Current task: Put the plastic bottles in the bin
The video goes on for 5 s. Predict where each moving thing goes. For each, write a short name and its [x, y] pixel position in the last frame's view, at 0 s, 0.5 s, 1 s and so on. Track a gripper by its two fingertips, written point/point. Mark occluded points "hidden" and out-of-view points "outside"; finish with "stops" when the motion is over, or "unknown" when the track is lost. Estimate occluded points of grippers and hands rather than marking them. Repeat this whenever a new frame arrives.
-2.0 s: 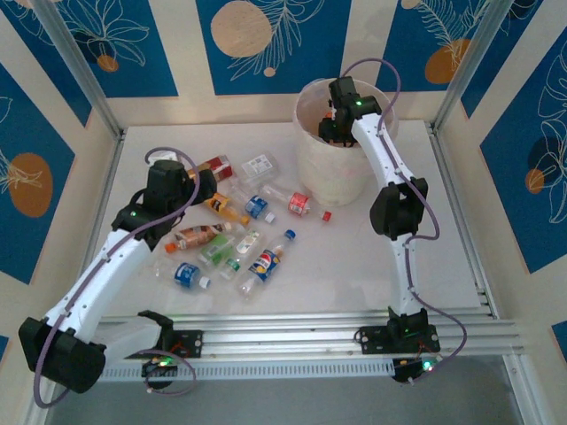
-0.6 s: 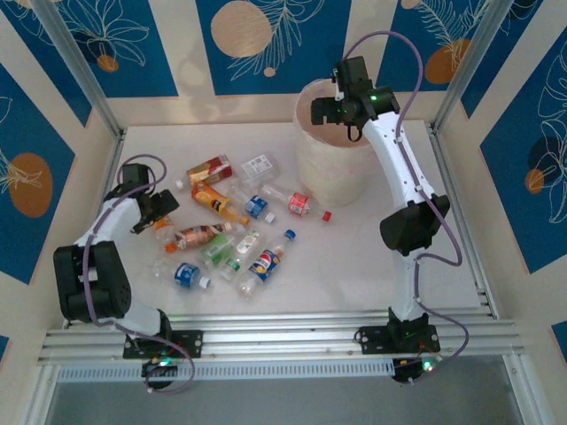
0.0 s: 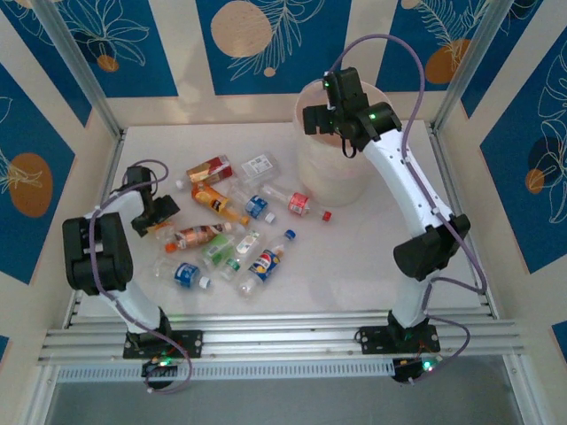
clear bottle with orange label and cap: [161, 228] [166, 211] [170, 193] [201, 171] [236, 150] [249, 143] [255, 139] [287, 120] [325, 88] hidden hidden
robot's left gripper: [150, 228]/[172, 213] [150, 216]/[163, 206] [144, 186]/[157, 176] [201, 159]/[213, 150] [232, 135]/[242, 126] [247, 133]/[256, 125] [240, 137]/[259, 119] [170, 112]/[195, 99] [158, 138]/[189, 124] [162, 144]/[194, 130] [165, 149]/[197, 135]
robot's right gripper: [313, 118]/[349, 113] [307, 124]/[344, 117] [298, 142]/[333, 136] [267, 171]/[295, 163] [236, 180]/[261, 170] [234, 165]/[253, 157] [241, 157]/[255, 151] [278, 142]/[293, 139] [323, 95]/[341, 93] [323, 116]/[339, 113] [327, 128]/[346, 126]

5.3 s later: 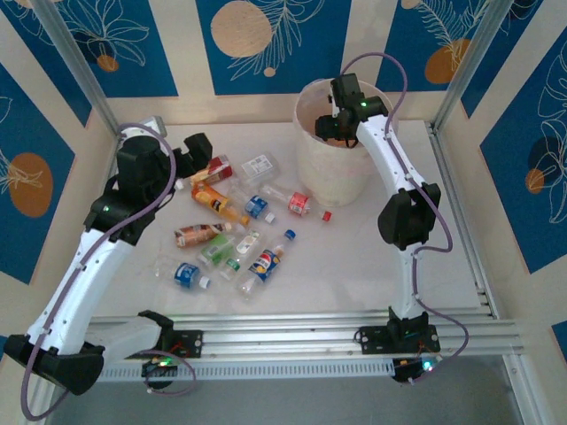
blue-label bottle with white cap: [181, 273] [181, 273] [181, 273] [181, 273] [181, 273] [183, 273] [180, 269] [175, 242] [189, 185] [240, 133] [266, 125]
robot's left gripper: [168, 153]/[201, 139] [169, 181]/[201, 166] [155, 243]/[183, 220] [159, 278]/[182, 251] [163, 280]/[182, 255] [167, 280]/[183, 257] [170, 277]/[182, 260] [153, 245]/[163, 229] [176, 181]/[186, 167] [233, 124]/[243, 112] [268, 119]/[277, 108]
robot's right gripper: [323, 133]/[347, 131] [322, 129]/[349, 127] [325, 115]/[359, 113] [326, 118]/[359, 116] [321, 117]/[355, 115] [315, 121]/[349, 118] [316, 118]/[350, 115] [318, 121]/[353, 118] [309, 136]/[342, 134] [289, 151]/[315, 149] [272, 152]/[297, 149]

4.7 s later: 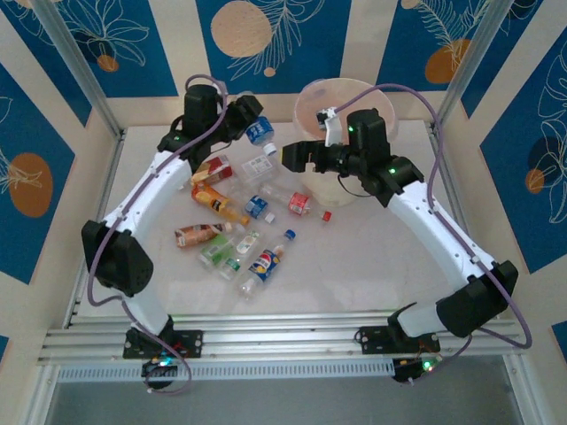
blue-label bottle with white cap: [256, 125] [273, 126] [279, 125] [285, 123] [305, 111] [324, 100] [336, 100] [340, 111] [342, 118] hidden [351, 134]
robot's left gripper: [252, 119]/[261, 107] [274, 121]/[283, 110] [282, 122]/[290, 111] [281, 125]/[294, 107] [258, 111]/[277, 92] [216, 147]/[240, 130] [197, 157]/[224, 140] [196, 161]/[223, 144] [197, 162]/[225, 145] [196, 165]/[224, 147] [208, 183]/[239, 176]
robot's right gripper: [281, 153]/[305, 150] [268, 147]/[292, 143] [264, 142]/[285, 139] [268, 139]/[285, 136] [285, 132]/[304, 130] [323, 98]/[345, 97] [325, 113]/[345, 112] [333, 128]/[353, 127] [333, 141]/[352, 139] [328, 135]/[356, 133] [330, 118]/[363, 116]

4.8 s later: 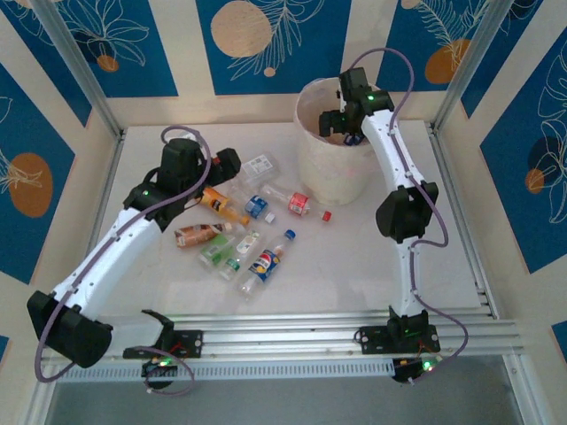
Pepsi bottle with blue cap: [265, 265] [265, 265] [265, 265] [265, 265] [266, 265] [270, 267] [275, 262] [280, 240] [282, 210] [287, 180] [298, 169]
robot's left gripper: [202, 170]/[231, 158] [221, 208]/[249, 210] [244, 255]/[268, 267] [248, 266]/[270, 281] [252, 270]/[271, 285] [259, 272]/[275, 285] [263, 271]/[274, 280] [271, 249]/[283, 257] [274, 220]/[286, 228] [280, 184]/[293, 190] [295, 172]/[307, 179]
robot's right gripper: [327, 130]/[358, 127] [336, 101]/[372, 100] [344, 113]/[384, 114] [350, 125]/[389, 128] [349, 124]/[388, 128] [350, 124]/[389, 128] [352, 126]/[391, 130] [355, 128]/[394, 133] [344, 130]/[381, 136] [327, 129]/[359, 131] [301, 119]/[331, 117]

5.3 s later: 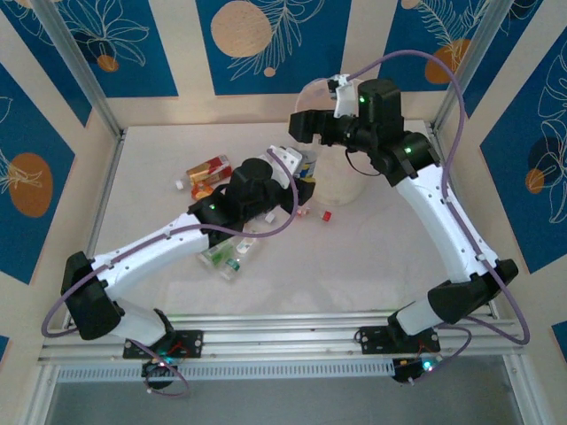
Pepsi bottle with blue cap: [305, 163] [307, 154] [311, 132] [330, 78] [330, 85] [324, 120] [325, 128] [325, 133] stops
robot's left gripper: [300, 172]/[312, 179] [300, 167]/[311, 174] [292, 149]/[322, 168] [262, 143]/[296, 161] [241, 156]/[277, 169] [223, 163]/[260, 172] [214, 164]/[251, 170] [202, 169]/[239, 172] [183, 175]/[219, 174] [179, 201]/[212, 201] [216, 233]/[242, 239]
robot's right gripper: [290, 121]/[316, 119] [288, 125]/[304, 123] [293, 102]/[306, 100] [318, 46]/[335, 42] [318, 54]/[334, 49] [309, 93]/[324, 90] [315, 115]/[329, 112] [315, 121]/[340, 117] [314, 98]/[348, 94] [318, 110]/[356, 106] [332, 137]/[371, 138]

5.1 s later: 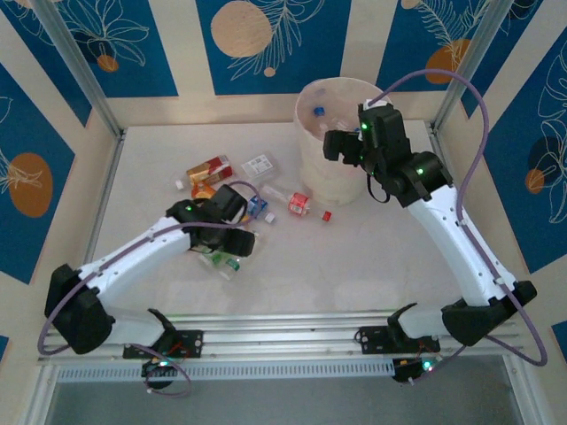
clear bottle with white label and green neck band: [242, 253] [242, 253] [242, 253] hidden hidden hidden [273, 185] [277, 187] [279, 182] [303, 105] [338, 76]
robot's left gripper: [221, 239]/[245, 246] [226, 259]/[248, 269] [230, 263]/[250, 272] [240, 269]/[251, 275] [248, 250]/[260, 256] [257, 215]/[269, 221] [267, 202]/[279, 210] [272, 203]/[283, 212] [262, 193]/[290, 216] [238, 185]/[270, 206] [230, 188]/[264, 205]
robot's right gripper: [334, 138]/[373, 140] [337, 144]/[375, 148] [336, 142]/[374, 145] [336, 141]/[374, 145] [328, 156]/[364, 159] [300, 166]/[328, 169] [280, 174]/[304, 174] [272, 178]/[289, 177] [273, 172]/[286, 171] [293, 104]/[313, 98] [331, 77]/[353, 72]

